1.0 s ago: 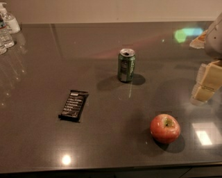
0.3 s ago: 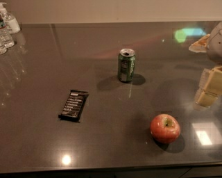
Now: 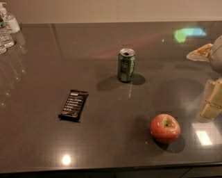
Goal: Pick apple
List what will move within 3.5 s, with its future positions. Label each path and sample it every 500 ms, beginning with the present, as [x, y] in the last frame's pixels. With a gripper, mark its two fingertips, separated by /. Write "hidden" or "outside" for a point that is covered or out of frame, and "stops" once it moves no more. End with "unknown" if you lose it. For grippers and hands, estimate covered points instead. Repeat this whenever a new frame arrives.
red apple: [165, 129] [165, 129] [165, 129] [165, 129] [165, 129] [165, 127] [164, 120] [165, 99]
robot gripper: [187, 57]/[202, 120] [178, 72]/[198, 140] [165, 86]/[190, 154] [159, 93]/[184, 159] [155, 104]/[174, 153] [153, 112]/[164, 143] [153, 106]/[163, 137] [155, 84]/[164, 115]

